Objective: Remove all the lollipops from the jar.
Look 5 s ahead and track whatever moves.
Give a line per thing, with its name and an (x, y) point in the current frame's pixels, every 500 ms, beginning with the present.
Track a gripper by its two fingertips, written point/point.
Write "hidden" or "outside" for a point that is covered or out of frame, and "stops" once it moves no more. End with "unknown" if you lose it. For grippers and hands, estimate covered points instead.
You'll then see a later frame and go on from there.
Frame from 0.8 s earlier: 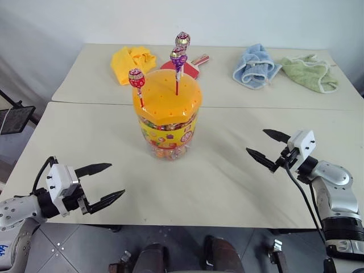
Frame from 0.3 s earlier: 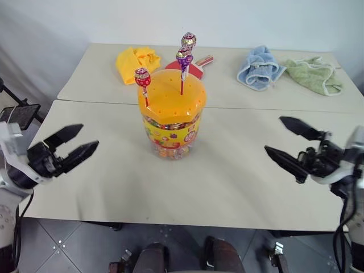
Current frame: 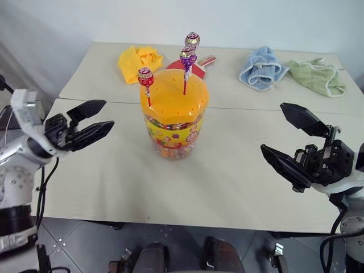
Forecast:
red lollipop: (146, 84) (142, 84) (145, 73) (97, 135) (68, 169) (74, 167) (79, 173) (78, 174) hidden hidden (80, 172)
purple lollipop with red stick: (187, 66) (183, 66) (188, 66) (189, 66) (187, 65) (181, 65) (174, 63) (178, 56) (224, 97) (283, 160) (280, 169)
gold-pink lollipop with white stick: (192, 49) (188, 49) (195, 48) (194, 48) (192, 48) (187, 48) (178, 47) (177, 47) (175, 47) (175, 47) (181, 47)
left gripper: (106, 101)/(114, 122) (154, 78)/(158, 101) (151, 83)/(154, 86) (102, 141)/(102, 143) (68, 173)/(75, 177) (65, 132)/(81, 145) (99, 92)/(108, 114) (99, 94)/(109, 118) (118, 113)/(125, 143) (143, 136)/(145, 172) (116, 110)/(124, 135)
right gripper: (280, 105)/(260, 146) (263, 109)/(242, 150) (270, 91)/(246, 130) (239, 136)/(235, 179) (224, 152)/(228, 194) (219, 108)/(212, 140) (183, 71)/(170, 95) (175, 69)/(169, 79) (220, 108)/(218, 111) (284, 161)/(281, 166) (242, 109)/(233, 123)

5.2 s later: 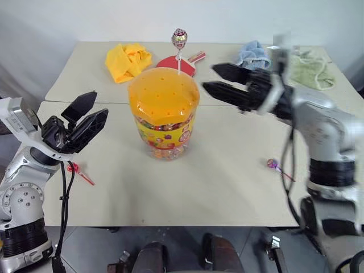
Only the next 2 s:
gold-pink lollipop with white stick: (179, 47) (197, 37) (251, 11) (290, 165) (308, 169)
left gripper: (96, 92)/(108, 110) (114, 101)/(124, 123) (128, 113)/(136, 146) (142, 143)/(144, 177) (127, 151)/(136, 179)
right gripper: (212, 67)/(202, 84) (195, 48)/(183, 60) (239, 31)/(237, 35) (296, 173)/(294, 176) (301, 139)/(288, 163)

